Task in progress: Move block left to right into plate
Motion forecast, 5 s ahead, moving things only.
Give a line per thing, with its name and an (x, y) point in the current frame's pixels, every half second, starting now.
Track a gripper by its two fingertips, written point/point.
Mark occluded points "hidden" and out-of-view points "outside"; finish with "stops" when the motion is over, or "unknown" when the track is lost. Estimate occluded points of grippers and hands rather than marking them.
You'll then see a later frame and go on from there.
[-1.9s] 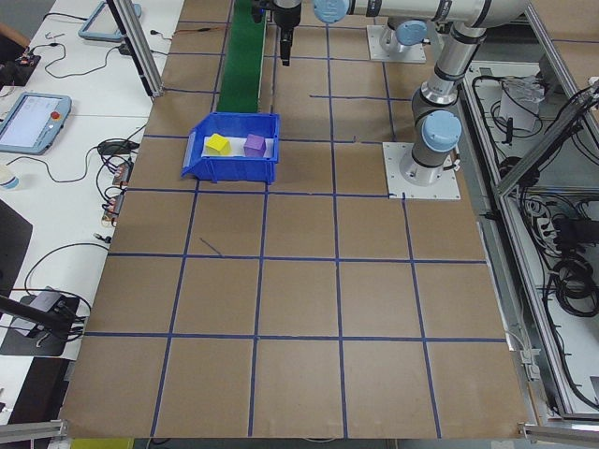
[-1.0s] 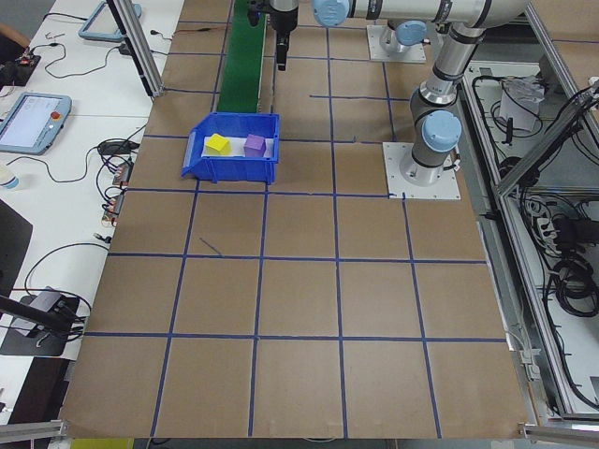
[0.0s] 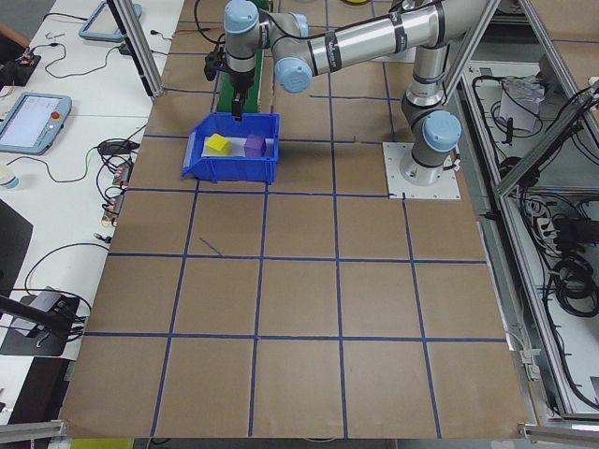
purple block: (255, 147) (255, 147) (255, 147) (254, 147) (253, 147) (253, 147) (244, 126) (234, 101) (230, 92) (231, 95) (232, 97)
robot's left gripper: (238, 119)/(244, 98) (238, 141)/(244, 121) (247, 150)/(253, 130) (250, 152)/(256, 133) (251, 152)/(256, 138) (251, 151)/(255, 140) (242, 126)/(247, 115) (232, 90)/(238, 79) (228, 89)/(232, 77) (230, 93)/(233, 82) (230, 102)/(236, 83)

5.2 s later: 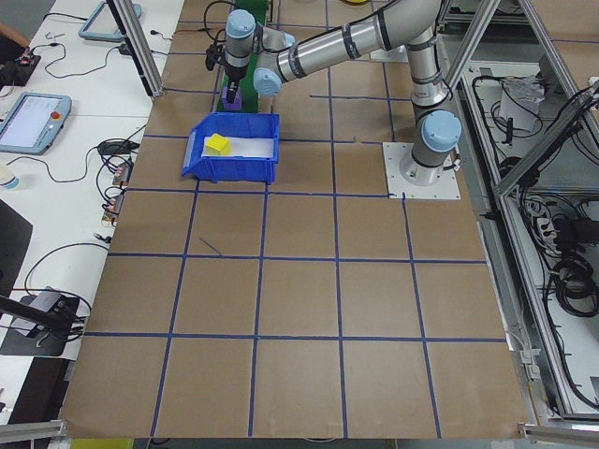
purple block: (232, 98) (233, 92) (235, 86) (236, 81) (237, 75) (237, 70) (238, 64) (238, 59) (239, 54) (239, 49) hidden
yellow block: (218, 146) (218, 146) (218, 146) (218, 146) (218, 146) (218, 146) (218, 146) (218, 146) (216, 144) (211, 139) (217, 124)
robot's left gripper: (230, 101)/(235, 82) (224, 88)/(230, 69) (211, 90)/(220, 72) (205, 115)/(215, 97) (206, 134)/(221, 118) (211, 144)/(225, 128) (211, 146)/(226, 130) (212, 149)/(227, 133) (218, 149)/(225, 140) (214, 144)/(220, 137) (203, 109)/(209, 102)

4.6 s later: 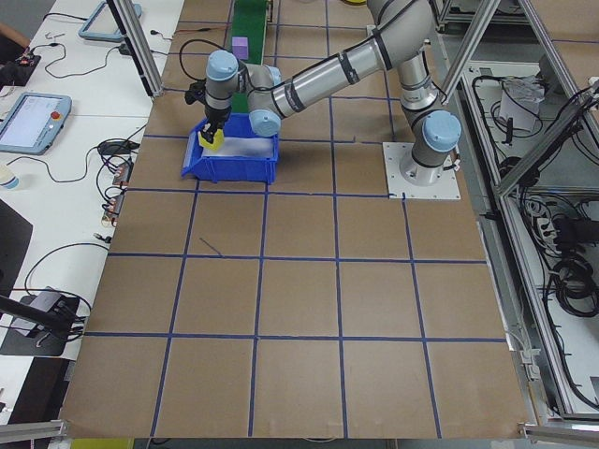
purple block: (240, 48) hidden hidden hidden hidden hidden hidden (245, 16) (246, 12) (247, 8) hidden
yellow block: (211, 138) (218, 121) (226, 103) (232, 87) (235, 89) (237, 90) (238, 88) (239, 82) (240, 76) (240, 70) (241, 65)
robot's left gripper: (211, 140)/(217, 133) (204, 103)/(210, 95) (219, 78)/(223, 70) (236, 91)/(239, 83) (237, 100)/(244, 82) (228, 91)/(236, 74) (248, 76)/(255, 60) (288, 70)/(293, 53) (293, 74)/(296, 56) stops
robot's right gripper: outside outside outside outside outside outside outside outside (245, 3)/outside (244, 6)/(245, 2) (246, 9)/(247, 6)

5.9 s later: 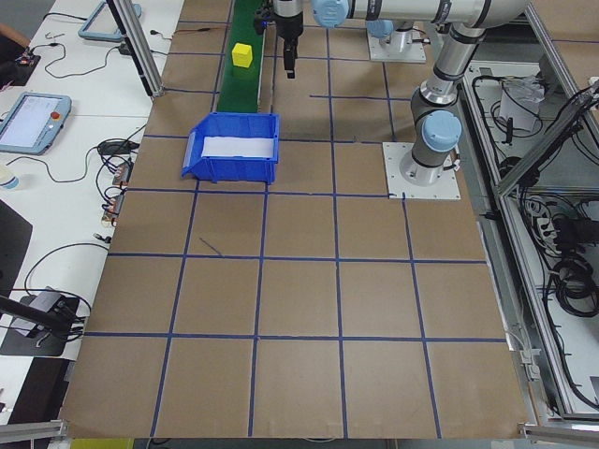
yellow block: (242, 55) (243, 50) (244, 45) (244, 41) (244, 36) (245, 32) (246, 27) (247, 23) (247, 19) (248, 15) (249, 10)
robot's right gripper: outside outside outside outside outside outside (241, 3)/outside (239, 6)/(248, 2) (238, 11)/(247, 7) (241, 18)/(248, 13) (250, 17)/(252, 15)

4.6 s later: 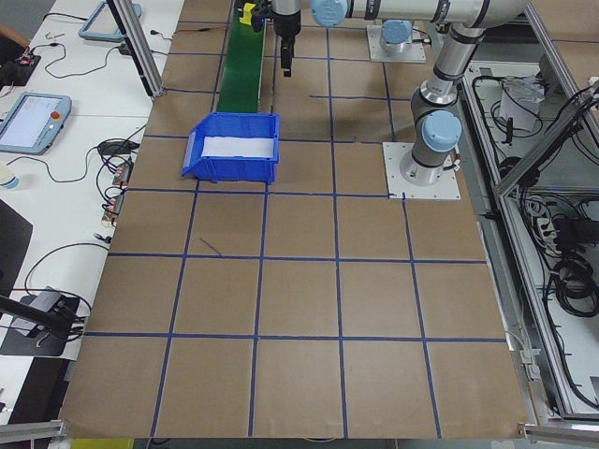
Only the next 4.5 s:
robot's right gripper: (242, 19)/(248, 15) (251, 14)/(253, 11) outside outside outside outside outside outside outside outside

